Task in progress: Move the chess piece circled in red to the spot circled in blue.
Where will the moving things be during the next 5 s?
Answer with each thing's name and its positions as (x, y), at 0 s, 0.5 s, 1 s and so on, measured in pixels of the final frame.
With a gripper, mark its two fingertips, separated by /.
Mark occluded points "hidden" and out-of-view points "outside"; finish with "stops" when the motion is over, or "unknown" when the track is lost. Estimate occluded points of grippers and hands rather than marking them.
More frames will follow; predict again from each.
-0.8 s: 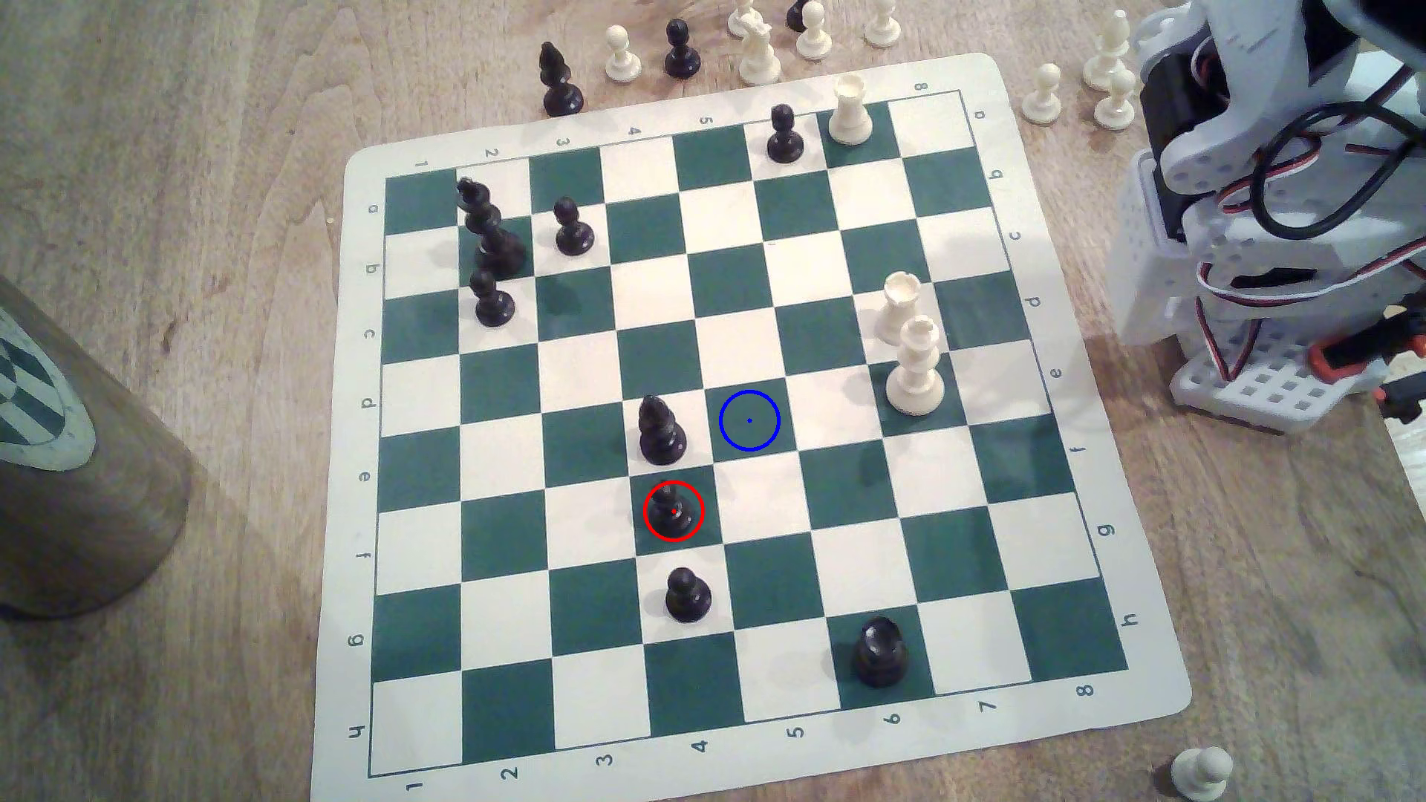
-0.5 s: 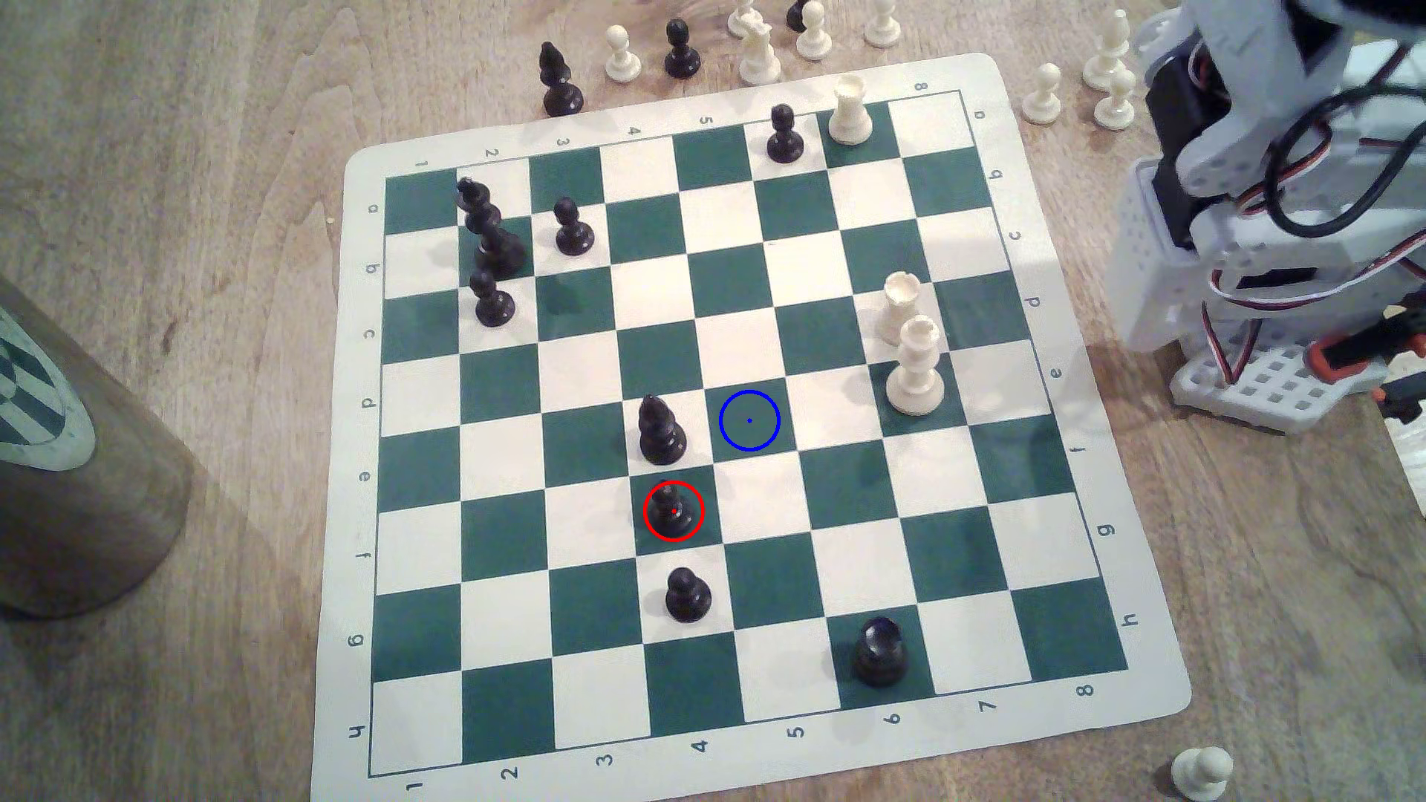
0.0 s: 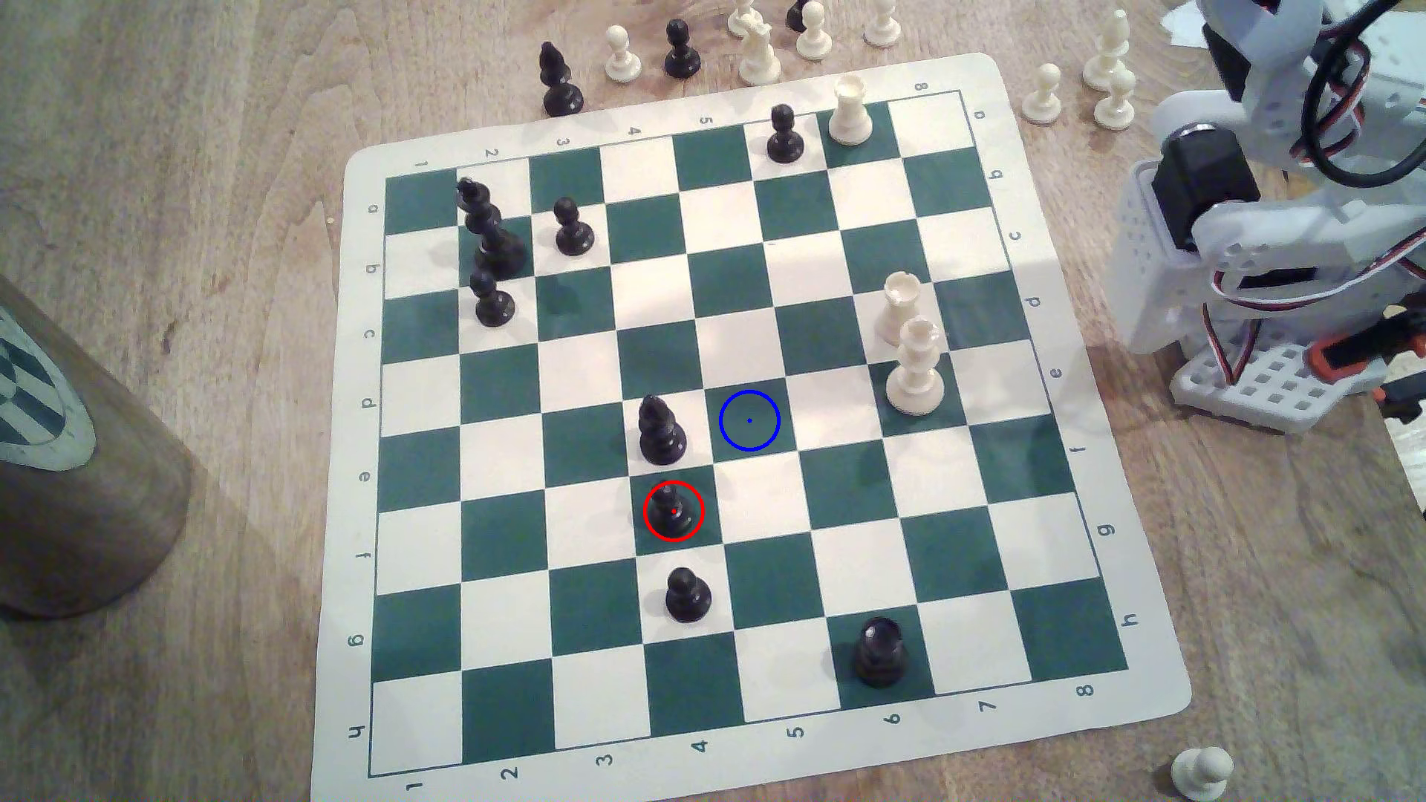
black pawn: (671, 510) (671, 510) (671, 510) (671, 510) (671, 510) hidden (671, 510) (671, 517) (629, 446) (611, 391) (690, 397)
white robot gripper: outside outside outside (767, 348)/(754, 328) (682, 495)/(670, 481) (680, 550)/(675, 510) (669, 552)/(673, 503) (655, 557)/(664, 524) (620, 476)/(619, 453) (609, 413)/(600, 397) (689, 415)/(680, 399)

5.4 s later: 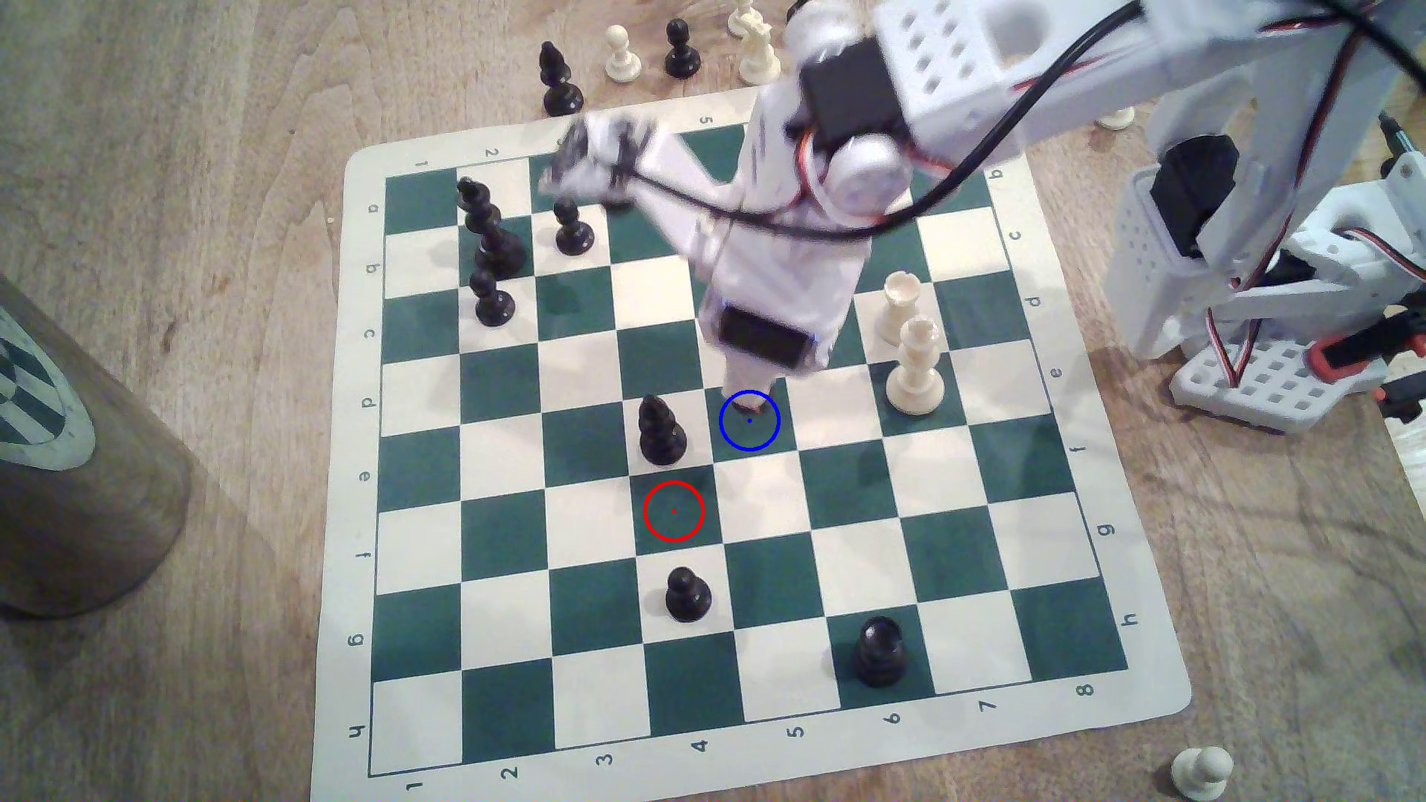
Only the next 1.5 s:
white robot gripper: (753, 417)/(744, 401) (753, 438)/(746, 417) stops

